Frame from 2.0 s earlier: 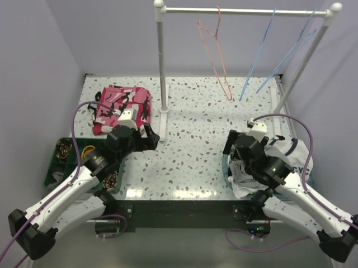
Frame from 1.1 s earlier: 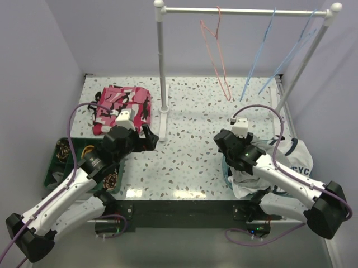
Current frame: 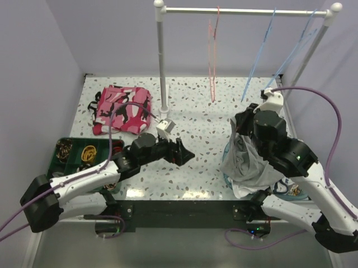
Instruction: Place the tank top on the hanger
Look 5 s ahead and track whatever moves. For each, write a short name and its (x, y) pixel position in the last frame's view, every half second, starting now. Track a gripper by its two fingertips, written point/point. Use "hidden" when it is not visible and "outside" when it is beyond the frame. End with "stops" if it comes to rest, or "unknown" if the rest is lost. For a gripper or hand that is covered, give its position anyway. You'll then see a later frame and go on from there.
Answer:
gray tank top: (249, 162) (250, 161) (252, 159) (233, 135) (207, 106) (184, 114) (171, 144) (172, 161) stops
robot's left gripper: (181, 147)/(193, 154) (213, 155)/(224, 166) (232, 165)/(232, 165) (214, 111)/(214, 111) (165, 50)/(165, 50) (151, 44)/(151, 44) (162, 127)/(162, 127) (162, 158)/(163, 158) (154, 147)/(167, 148) (176, 63)/(193, 68) (198, 52)/(213, 61)
robot's right gripper: (237, 114)/(237, 114) (234, 111)/(234, 111) (239, 106)/(239, 106) (256, 74)/(256, 74) (262, 31)/(262, 31) (240, 39)/(240, 39) (217, 119)/(217, 119) (209, 152)/(216, 154) (206, 152)/(218, 153) stops

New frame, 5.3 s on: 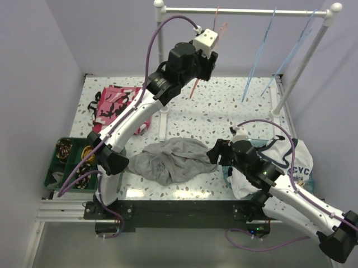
pink wire hanger: (209, 55) (211, 51) (209, 48) (199, 49) (172, 97) (156, 133) (150, 140) (148, 139) (148, 141) (147, 147) (136, 147)
robot's left gripper: (203, 59)/(214, 65) (205, 60)/(205, 60) (204, 54)/(204, 54) (194, 51)/(194, 51) (163, 110)/(163, 110) (148, 144)/(148, 144) (145, 147)/(145, 147) (143, 146)/(143, 146) (144, 147)/(144, 147) (144, 153)/(144, 154) (133, 155)/(133, 155)
robot's right gripper: (207, 153)/(219, 152) (208, 153)/(219, 153) (207, 153)/(219, 153) (207, 153)/(219, 153) (205, 158)/(217, 156) (201, 166)/(209, 162) (193, 161)/(200, 157) (195, 157)/(202, 154) (195, 157)/(200, 154) (197, 149)/(197, 149) (191, 155)/(197, 151)

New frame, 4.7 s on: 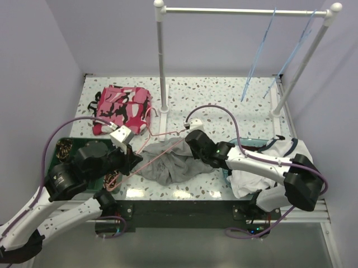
pink wire hanger: (147, 150) (132, 146) (133, 144) (145, 152) (153, 160) (159, 161) (170, 157) (183, 151) (183, 146) stops
robot's left gripper: (142, 157)/(142, 157) (129, 152)/(129, 152) (129, 149)/(129, 149) (139, 158)/(140, 158) (143, 167)/(143, 167) (148, 169)/(148, 169) (163, 166)/(163, 166) (178, 159)/(178, 159) (178, 154)/(178, 154) stops
robot's right gripper: (195, 148)/(196, 147) (188, 156)/(196, 151) (195, 154)/(198, 152) (196, 148)/(196, 148) (199, 148)/(199, 148) (200, 145)/(200, 145) (199, 143)/(199, 143) (199, 140)/(199, 140) (193, 140)/(203, 135) (180, 138)/(190, 130) (177, 135)/(183, 130)

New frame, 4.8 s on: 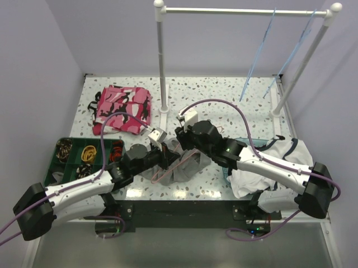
pink wire hanger: (185, 146) (185, 146) (185, 146) (187, 146) (189, 144) (190, 143) (190, 143) (191, 143) (192, 143) (193, 138) (193, 138)
robot's left gripper: (179, 154)/(179, 154) (180, 154)/(180, 154) (179, 153)/(182, 155) (174, 153)/(181, 157) (161, 146)/(170, 146) (163, 146)/(169, 146) (170, 147)/(176, 147) (170, 146)/(176, 145) (171, 148)/(172, 148) (166, 148)/(166, 148) (160, 158)/(168, 156)
robot's right gripper: (177, 137)/(184, 131) (180, 131)/(182, 129) (181, 130)/(183, 129) (184, 130)/(185, 130) (187, 129)/(188, 128) (190, 127)/(191, 127) (190, 127)/(191, 127) (191, 128)/(192, 127) (193, 129)/(194, 129) (194, 123)/(195, 123) (194, 122)/(196, 122)

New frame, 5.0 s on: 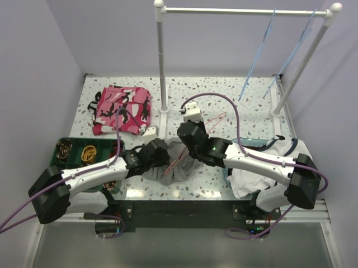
gray tank top: (169, 160) (169, 160) (170, 159) (172, 158) (172, 157) (170, 155) (171, 151) stops
pink wire hanger: (194, 138) (195, 138) (201, 132) (205, 126) (206, 122) (199, 117) (191, 115) (190, 113) stops
robot's left gripper: (160, 158)/(168, 156) (166, 156)/(169, 156) (164, 152)/(164, 152) (159, 156)/(159, 156) (160, 155)/(160, 155) (167, 136)/(167, 136) (165, 120)/(165, 120) (151, 118)/(161, 118) (161, 124)/(172, 129) (165, 132)/(172, 137) (172, 133)/(172, 133)
robot's right gripper: (195, 123)/(196, 122) (196, 124)/(197, 123) (200, 122)/(201, 122) (208, 113)/(209, 113) (208, 109)/(209, 109) (203, 103)/(204, 103) (196, 97)/(197, 97) (194, 96)/(195, 96) (194, 97)/(195, 97) (193, 97)/(194, 97) (184, 99)/(200, 97)

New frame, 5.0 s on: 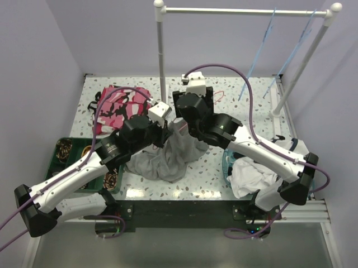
gray tank top: (171, 150) (173, 140) (176, 119) (178, 118) (177, 119) (176, 123) (176, 123) (176, 122) (178, 119) (182, 110) (189, 96)
pink wire hanger: (189, 111) (186, 98) (194, 48) (194, 49) (193, 52) (190, 55) (191, 57) (192, 57) (191, 57) (192, 57) (193, 54)
robot's left gripper: (171, 131)/(172, 132) (171, 118)/(172, 118) (182, 77)/(182, 77) (182, 73)/(183, 73) (181, 76)/(182, 76) (171, 75)/(186, 79) (140, 96)/(162, 102) (146, 150)/(164, 155) (158, 152)/(171, 155) (176, 151)/(176, 151) (190, 104)/(190, 104)
robot's right gripper: (183, 101)/(202, 98) (198, 110)/(222, 106) (209, 110)/(234, 107) (215, 111)/(240, 108) (214, 113)/(238, 110) (210, 115)/(234, 112) (206, 120)/(229, 116) (202, 128)/(225, 123) (201, 130)/(223, 125) (203, 129)/(225, 125) (208, 128)/(230, 124)

